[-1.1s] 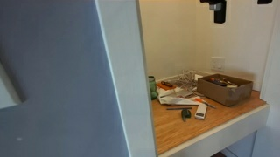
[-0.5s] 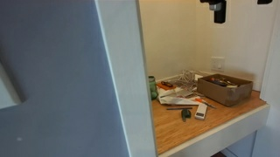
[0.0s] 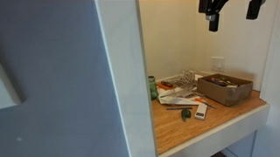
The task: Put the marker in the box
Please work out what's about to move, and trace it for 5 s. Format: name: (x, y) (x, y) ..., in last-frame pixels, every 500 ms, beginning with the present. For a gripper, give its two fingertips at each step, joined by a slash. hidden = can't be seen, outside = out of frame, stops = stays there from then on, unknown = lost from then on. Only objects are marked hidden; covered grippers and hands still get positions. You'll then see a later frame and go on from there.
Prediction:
orange-capped marker: (205, 103) (205, 103) (205, 103) (205, 103) (205, 103) (205, 103) (205, 103) (205, 103) (205, 103) (205, 103) (207, 97)
gripper: (249, 19)/(214, 30) (231, 57)/(207, 62) (230, 79)/(211, 84) (225, 88)/(208, 91) (224, 87)/(207, 91) (216, 91)/(202, 96) (213, 95)/(201, 99) (209, 99)/(201, 101) (204, 101)/(200, 102) (204, 102)/(200, 104) (203, 101)/(201, 101)

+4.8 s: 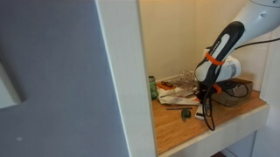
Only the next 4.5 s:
orange-capped marker: (205, 103) (210, 89) (216, 75) (224, 73) (224, 77) (225, 81) (226, 83) stops
gripper: (203, 103)/(201, 103) (206, 92)/(204, 93) (213, 75)/(211, 75) (223, 72)/(221, 72) (224, 78)/(222, 78) (225, 80)/(223, 81) (226, 75)/(216, 76) (222, 65)/(209, 66) (217, 64)/(205, 64) (215, 60)/(204, 61)

